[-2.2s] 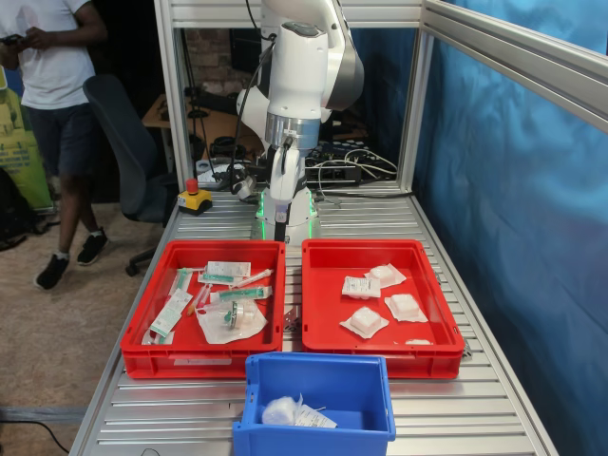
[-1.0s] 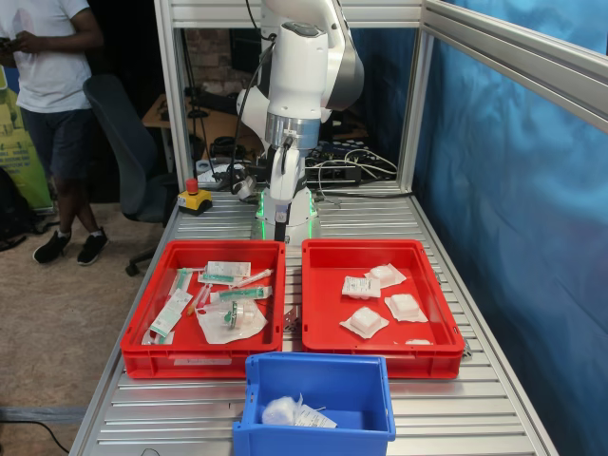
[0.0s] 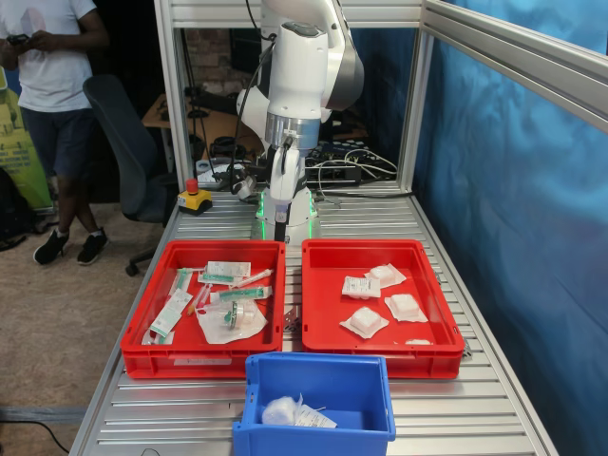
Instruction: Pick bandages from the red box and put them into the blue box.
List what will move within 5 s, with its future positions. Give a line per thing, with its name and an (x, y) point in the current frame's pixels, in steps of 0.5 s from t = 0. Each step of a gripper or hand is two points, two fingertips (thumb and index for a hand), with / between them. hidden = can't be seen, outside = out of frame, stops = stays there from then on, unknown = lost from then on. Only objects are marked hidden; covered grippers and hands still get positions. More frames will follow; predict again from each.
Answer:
robot gripper: (279, 240)/(282, 224) (279, 240)/(282, 224) (279, 240)/(282, 224) (279, 240)/(282, 224) (279, 240)/(282, 224) (283, 242)/(285, 225) (293, 245)/(293, 228) (326, 251)/(322, 233) (358, 272)/(351, 251) (379, 290)/(370, 268) (391, 299)/(380, 277)
hand on the left: (14, 40)/(23, 45) (17, 41)/(25, 45) (33, 37)/(42, 42) (66, 35)/(74, 41) (77, 61)/(79, 69) (48, 96)/(46, 105) (57, 89)/(55, 99) (52, 98)/(52, 106) outside outside outside
hand on the right: (29, 35)/(21, 44) (32, 35)/(24, 45) (46, 33)/(40, 41) (77, 35)/(74, 42) (141, 62)/(147, 67) (193, 99)/(207, 102) (198, 107)/(211, 111) (165, 109)/(176, 114) (141, 111)/(149, 117) stops

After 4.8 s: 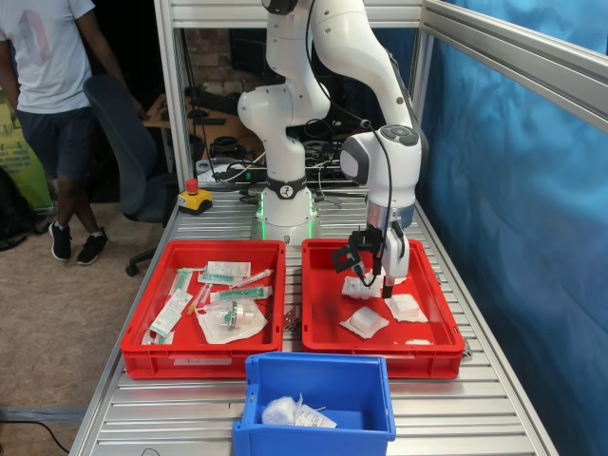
white wrapped bandage pack: (406, 308) (406, 308) (406, 308) (406, 308) (406, 308) (406, 308) (406, 308) (407, 307) (408, 306) (404, 287) (386, 268)
robot gripper: (387, 296)/(376, 274) (398, 304)/(386, 281) (402, 312)/(389, 288) (412, 314)/(398, 292) (413, 317)/(398, 295) (413, 317)/(398, 295) (412, 315)/(401, 298) (410, 311)/(404, 301) (409, 309)/(405, 299) (407, 290)/(402, 281) (389, 270)/(386, 262)
hand on the right: (139, 114)/(146, 119) outside (75, 128)/(79, 138) (72, 151)/(78, 160) (72, 158)/(78, 167) (68, 158)/(73, 167) (66, 155)/(72, 166) (61, 154)/(66, 164) (60, 154)/(66, 164) (61, 156)/(67, 166) (65, 105)/(75, 128)

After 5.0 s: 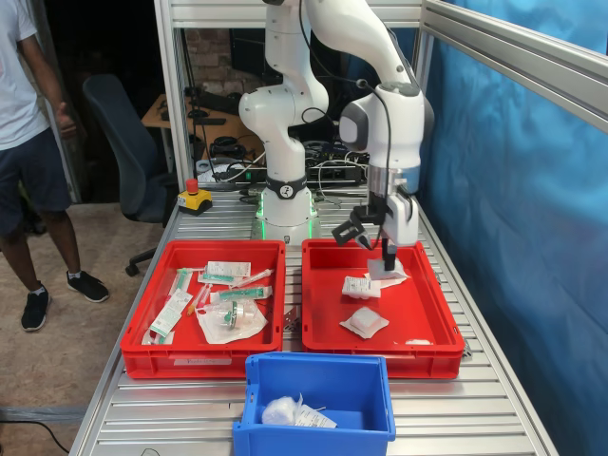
white wrapped bandage pack: (386, 268) (358, 256) (329, 258) (302, 290) (296, 320) (328, 324) (348, 327) (349, 327) (350, 352) (353, 414) (353, 427)
robot gripper: (389, 270)/(386, 262) (359, 257)/(357, 250) (329, 257)/(329, 249) (300, 290)/(303, 282) (296, 321)/(298, 311) (329, 326)/(329, 316) (351, 329)/(349, 318) (351, 329)/(350, 318) (351, 330)/(349, 317) (351, 335)/(347, 312) (358, 335)/(353, 312)
hand on the right: (65, 105)/(75, 128) (63, 106)/(73, 130) (69, 105)/(79, 129) (71, 103)/(82, 126) (71, 101)/(81, 124) (70, 101)/(80, 124) (70, 114)/(81, 133) (70, 155)/(78, 158) (63, 156)/(70, 161) (59, 158)/(65, 165) (81, 147)/(89, 154)

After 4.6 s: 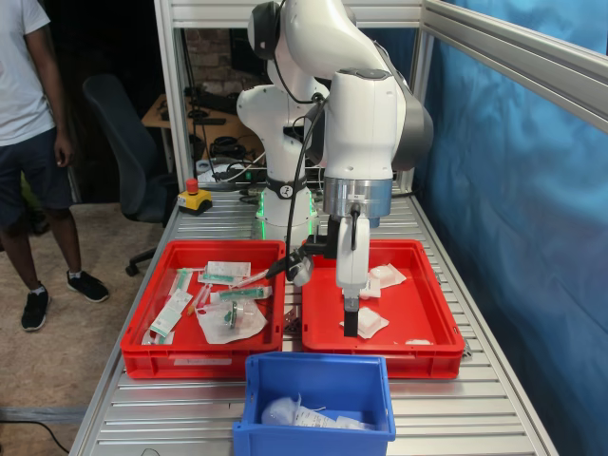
robot gripper: (351, 335)/(347, 312) (360, 335)/(355, 312) (370, 335)/(364, 312) (383, 325)/(375, 302) (385, 297)/(377, 277) (361, 266)/(356, 249) (319, 247)/(320, 230) (272, 243)/(285, 225) (265, 231)/(276, 214) stops
hand on the right: (58, 159)/(64, 166) (86, 144)/(95, 151) (115, 129)/(126, 136) (169, 124)/(183, 128) (229, 133)/(244, 135) (238, 139)/(251, 145) (244, 143)/(255, 152) stops

